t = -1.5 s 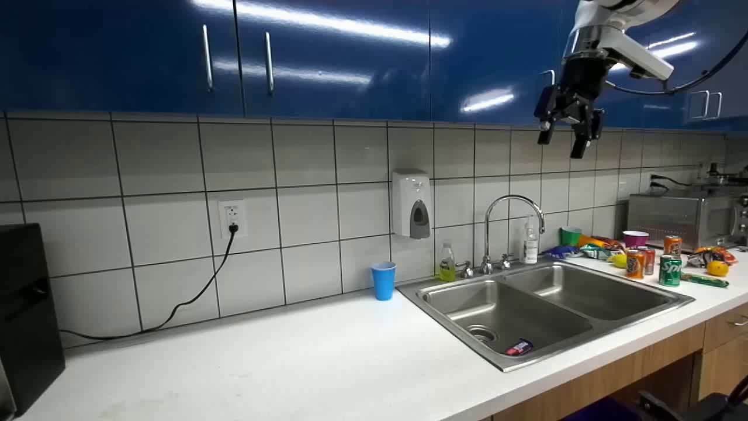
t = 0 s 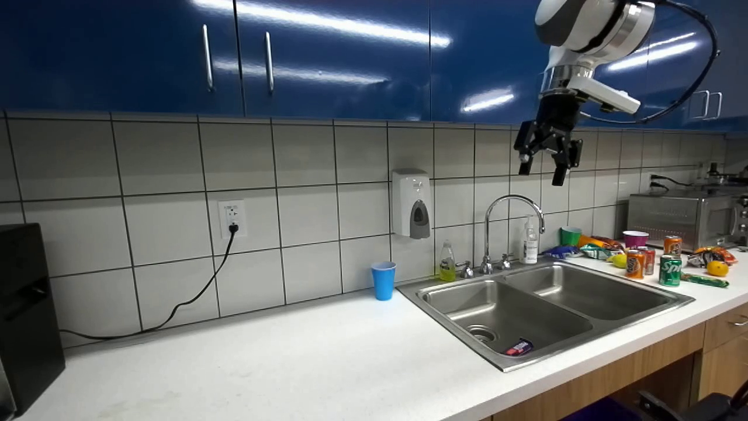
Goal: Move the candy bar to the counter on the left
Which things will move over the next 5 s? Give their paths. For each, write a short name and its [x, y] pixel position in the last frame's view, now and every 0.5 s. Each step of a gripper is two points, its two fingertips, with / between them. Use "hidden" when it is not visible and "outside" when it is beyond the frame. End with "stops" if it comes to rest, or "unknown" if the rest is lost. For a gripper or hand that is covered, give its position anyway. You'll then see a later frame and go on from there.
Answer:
gripper: [555, 185]/[526, 176] [548, 211]/[519, 206] [535, 235]/[506, 232] [533, 250]/[504, 249] [538, 264]/[507, 264] [527, 275]/[496, 274] [516, 279]/[483, 275] [525, 284]/[491, 280] [528, 289]/[495, 284] [529, 295]/[496, 289] [530, 304]/[497, 298]

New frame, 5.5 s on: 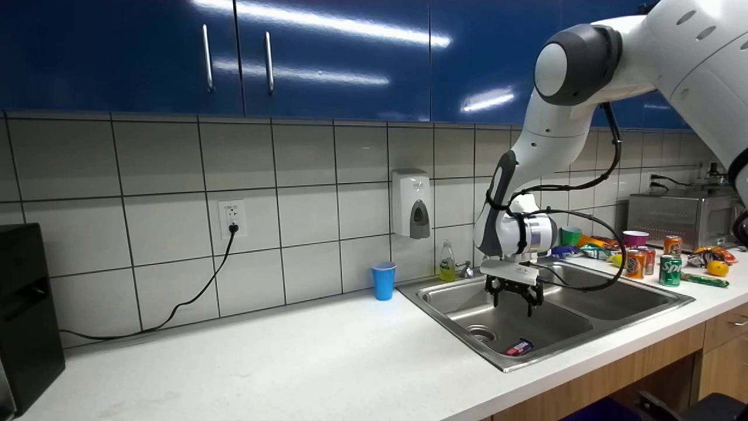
gripper: [529, 314]/[497, 306] [531, 323]/[500, 315] [532, 332]/[501, 324] [534, 339]/[503, 330] [533, 343]/[502, 335] [533, 344]/[503, 336] [533, 344]/[502, 336] [534, 347]/[504, 339] [531, 351]/[502, 343] stops

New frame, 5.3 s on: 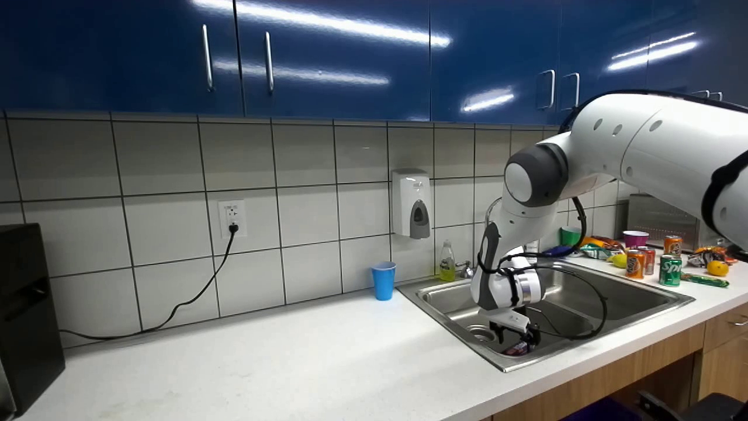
purple candy bar: [519, 349] [516, 349] [515, 349] [513, 343] [511, 338] [509, 333] [505, 329] [507, 324] [511, 319] [516, 314] [523, 314]
gripper: [529, 351]/[502, 342] [523, 350]/[511, 346] [522, 349]/[511, 346] [521, 347]/[510, 344] [518, 342]/[507, 338] [516, 332]/[505, 329] [513, 327]/[502, 324] [515, 322]/[503, 320] [515, 318]/[504, 317] [524, 315]/[511, 315] [531, 312]/[518, 314]

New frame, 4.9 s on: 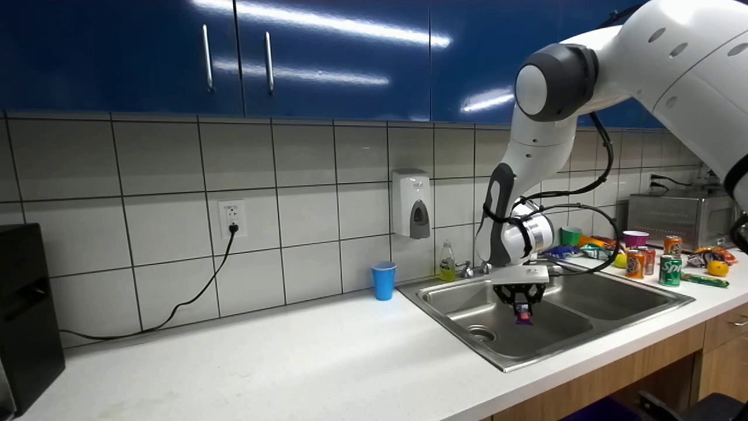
purple candy bar: [522, 313] [524, 314] [521, 315] [515, 317] [508, 321] [499, 330] [489, 339] [485, 346] [482, 354] [480, 360] [479, 361]
gripper: [530, 313]/[517, 313] [529, 312]/[517, 314] [525, 312]/[513, 314] [517, 312]/[505, 316] [509, 314]/[497, 319] [498, 323]/[488, 329] [487, 331]/[477, 338] [482, 339]/[473, 347] [477, 347]/[469, 356] [476, 351]/[466, 361] [482, 342]/[462, 364]

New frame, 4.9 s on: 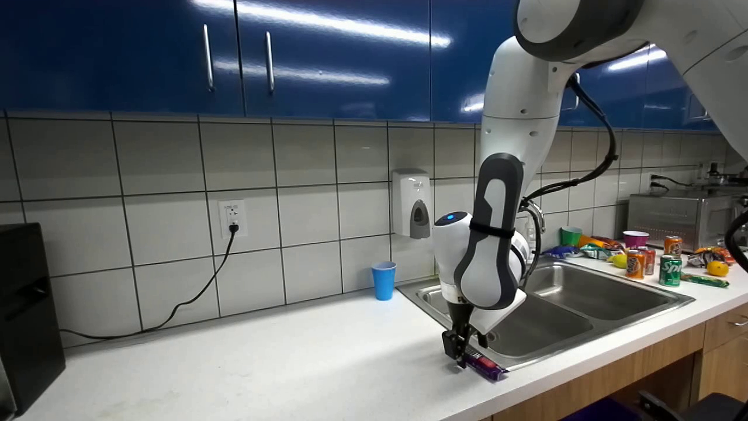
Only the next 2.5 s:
gripper: [481, 345]/[463, 364] [483, 336]/[461, 357] [489, 325]/[462, 340] [494, 313]/[463, 322] [503, 304]/[470, 307] [509, 300]/[476, 301]

